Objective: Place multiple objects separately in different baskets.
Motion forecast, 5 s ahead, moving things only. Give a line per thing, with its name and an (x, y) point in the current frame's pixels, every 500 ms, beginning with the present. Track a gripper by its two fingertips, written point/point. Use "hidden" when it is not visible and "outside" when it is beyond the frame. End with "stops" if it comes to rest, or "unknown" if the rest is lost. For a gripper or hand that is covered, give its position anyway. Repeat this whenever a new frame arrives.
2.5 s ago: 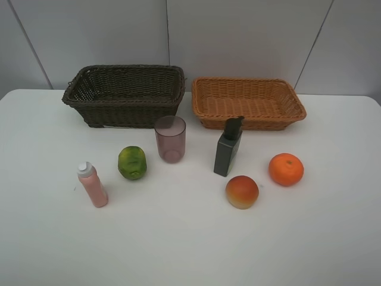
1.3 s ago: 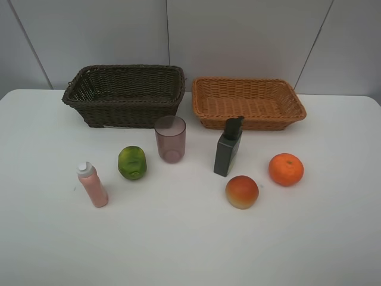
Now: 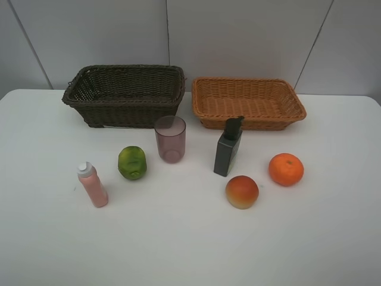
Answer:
black robot gripper: outside outside outside outside (360, 101)/(380, 104) (327, 120)/(359, 124) (295, 140)/(338, 143) (286, 146)/(328, 151) (276, 154)/(318, 160) (269, 164)/(309, 170) (270, 167)/(306, 171)

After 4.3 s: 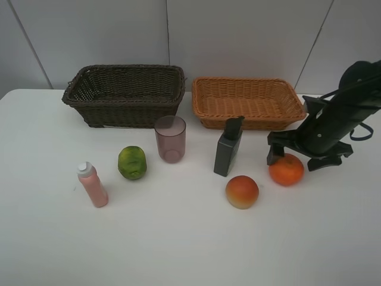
orange tangerine: (286, 169) (289, 170) (288, 168) (289, 161) (295, 132) (300, 84) (277, 87) (266, 98) (267, 101) stops
black robot gripper: (269, 163)/(310, 169) (270, 167)/(307, 171) (269, 166)/(305, 170) (269, 159)/(306, 163) (275, 131)/(314, 132) (279, 85)/(319, 82) (260, 87)/(293, 85) (249, 92)/(280, 92) (252, 87)/(288, 88) (261, 99)/(302, 99) (261, 129)/(307, 127)

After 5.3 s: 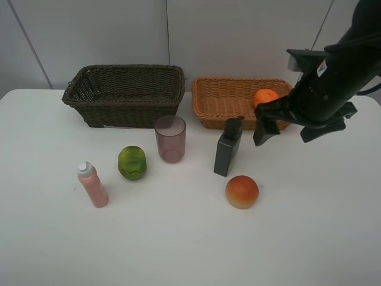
red-yellow peach: (242, 192) (242, 192) (242, 192) (242, 192) (242, 192) (241, 192) (243, 194) (256, 188) (257, 158) (246, 118) (236, 78)
black robot gripper: (257, 144)/(304, 140) (246, 170)/(281, 155) (235, 196)/(258, 170) (228, 209)/(245, 178) (226, 210)/(243, 179) (232, 204)/(245, 181) (233, 205)/(247, 183) (245, 197)/(265, 183) (245, 165)/(269, 157) (234, 123)/(260, 117) (223, 82)/(250, 78)

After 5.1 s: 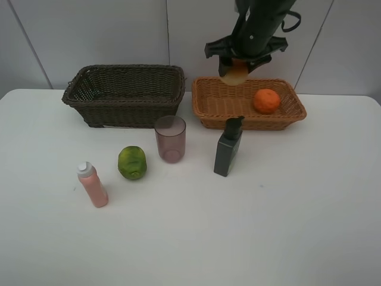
red-yellow peach: (234, 71) (232, 81) (230, 91) (228, 100) stops
black robot gripper: (221, 75)/(248, 71) (220, 77)/(250, 74) (218, 78)/(251, 76) (216, 80)/(253, 78) (213, 97)/(257, 101) (210, 106)/(257, 112) (210, 119)/(259, 130) (209, 136)/(256, 147) (209, 142)/(251, 152) (218, 145)/(239, 150) (219, 142)/(240, 146)

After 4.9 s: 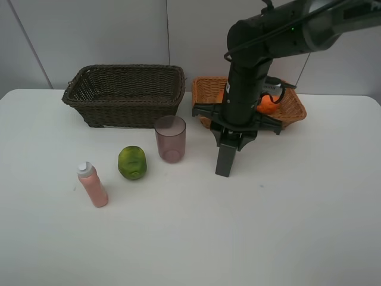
dark rectangular bottle: (229, 149) (234, 125) (223, 83) (183, 71) (152, 65) (153, 78) (152, 82) stops
black robot gripper: (218, 146)/(239, 150) (224, 124)/(246, 127) (214, 86)/(235, 82) (173, 76)/(193, 74) (143, 73)/(161, 72) (145, 89)/(164, 91) (143, 86)/(173, 91) (150, 74)/(189, 76) (219, 92)/(262, 93) (314, 116)/(354, 118) (367, 122)/(380, 123)

